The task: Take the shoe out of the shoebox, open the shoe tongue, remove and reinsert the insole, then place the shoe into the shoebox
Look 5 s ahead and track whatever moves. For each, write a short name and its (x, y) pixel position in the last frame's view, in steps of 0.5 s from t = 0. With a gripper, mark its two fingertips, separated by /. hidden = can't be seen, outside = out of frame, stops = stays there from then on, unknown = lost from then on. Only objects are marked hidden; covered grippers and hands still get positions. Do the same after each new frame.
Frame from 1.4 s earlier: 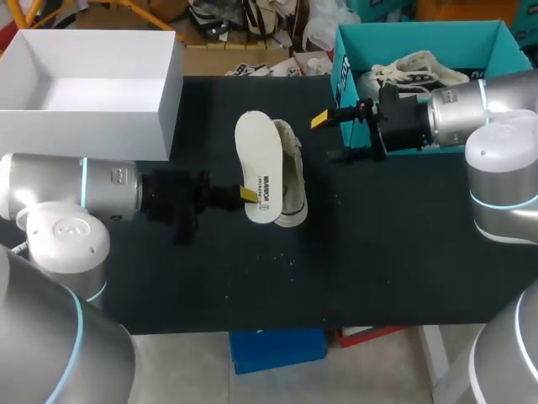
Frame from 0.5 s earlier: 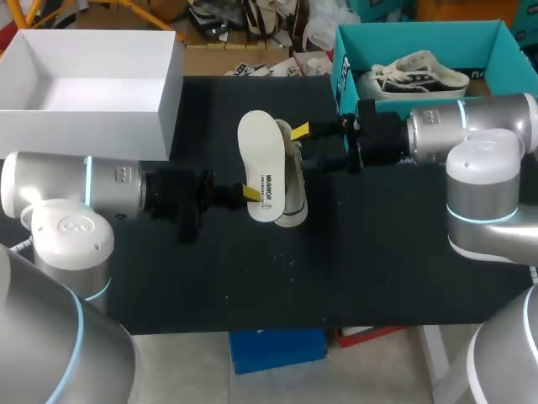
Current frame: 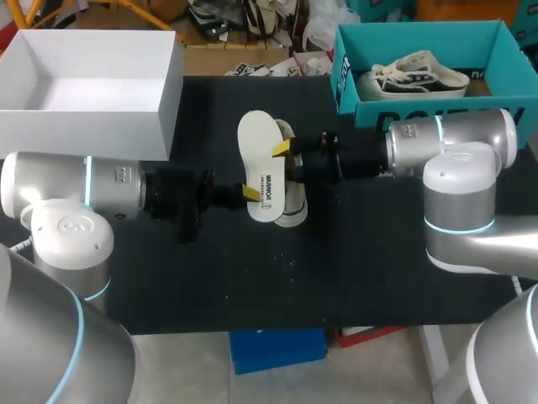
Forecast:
robot's left gripper: (259, 198)/(258, 199) (259, 198)/(258, 199) (259, 199)/(254, 206) (248, 191)/(221, 218) (258, 181)/(220, 206) (273, 177)/(227, 190) (285, 174)/(237, 181) (281, 152)/(234, 160) (272, 128)/(228, 137) (272, 110)/(229, 120) (274, 100)/(233, 111)
robot's right gripper: (271, 154)/(278, 174) (262, 163)/(266, 174) (261, 168)/(262, 169) stops

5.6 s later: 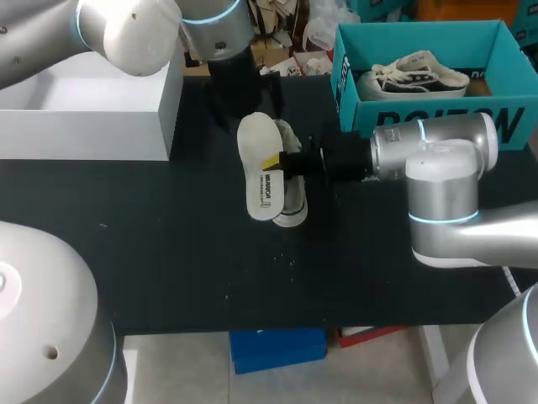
white insole: (261, 166) (261, 166) (261, 166) (261, 166) (261, 166) (261, 166) (261, 166) (261, 166) (261, 166) (262, 166) (260, 179)
robot's left gripper: (278, 118)/(236, 129) (280, 155)/(235, 166) (277, 169)/(233, 183) (259, 173)/(221, 191) (246, 176)/(214, 200) (228, 167)/(209, 196) (225, 165)/(217, 197) (240, 157)/(237, 181) (256, 156)/(254, 169) (261, 157)/(261, 159) (262, 170)/(261, 172)
robot's right gripper: (261, 167)/(262, 169) (261, 167)/(262, 169) (261, 167)/(262, 169) (261, 167)/(262, 169) (261, 167)/(262, 169) (261, 167)/(262, 169) (261, 167)/(262, 169) (261, 167)/(262, 169) (261, 167)/(262, 169) (262, 167)/(262, 169) (267, 166)/(273, 177)

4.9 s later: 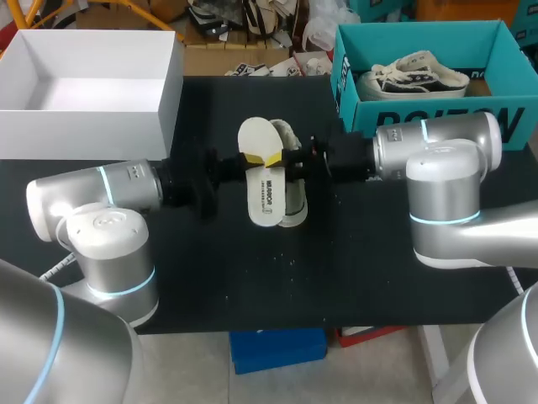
white insole: (263, 171) (247, 209) (229, 235) (227, 244) (233, 246) (237, 245) (240, 245) (243, 244) (249, 237) (261, 219) (270, 209)
robot's left gripper: (262, 163)/(261, 165) (246, 202)/(245, 204) (228, 227)/(227, 229) (229, 233)/(228, 235) (238, 236)/(237, 238) (239, 236)/(237, 238) (243, 237)/(242, 239) (243, 238)/(242, 240) (254, 230)/(253, 232) (265, 212)/(263, 214) (274, 201)/(272, 203)
robot's right gripper: (265, 165)/(268, 172) (287, 172)/(304, 199) (318, 180)/(340, 207) (335, 180)/(359, 201) (343, 178)/(367, 199) (339, 191)/(370, 194) (338, 199)/(370, 182) (345, 207)/(379, 183) (349, 210)/(382, 183) stops

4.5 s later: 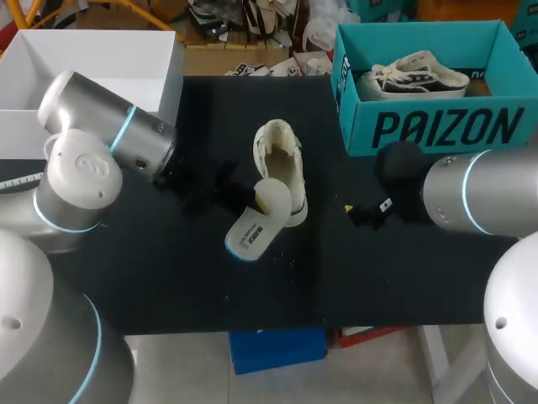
white insole: (261, 219) (270, 209) (279, 199) (286, 191) (285, 189) (285, 187) (285, 185) (286, 182) (287, 177) (288, 177) (290, 181)
robot's left gripper: (265, 212)/(263, 214) (274, 201)/(272, 203) (283, 192)/(281, 193) (289, 183)/(287, 184) (287, 178)/(285, 180) (297, 179)/(274, 197) (289, 198)/(279, 205) (285, 192)/(283, 194) (288, 182)/(286, 183) (289, 186)/(287, 188) (294, 191)/(292, 193)

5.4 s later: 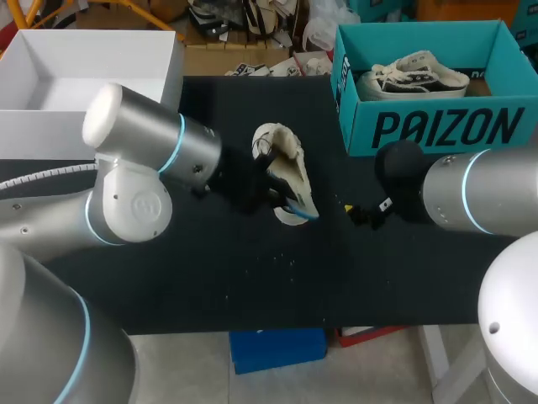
white insole: (292, 186) (291, 185) (290, 180) (291, 181) (293, 183) (293, 183) (290, 178) (288, 174) stops
robot's left gripper: (297, 199)/(295, 201) (294, 197)/(293, 199) (293, 187)/(291, 189) (297, 189)/(295, 191) (297, 195)/(296, 198) (298, 201)/(297, 203) (293, 190)/(292, 192) (289, 181)/(288, 184) (286, 178)/(285, 180) (286, 174)/(285, 176) (289, 173)/(286, 178)

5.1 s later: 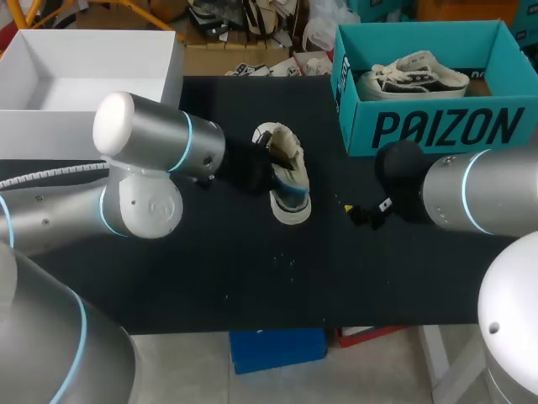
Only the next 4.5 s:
robot's left gripper: (292, 171)/(286, 181) (289, 181)/(283, 190) (284, 182)/(283, 184) (293, 168)/(281, 185) (273, 180)/(267, 186) (281, 190)/(281, 190) (289, 195)/(289, 195) (293, 196)/(293, 196) (301, 187)/(301, 187) (267, 144)/(267, 144)

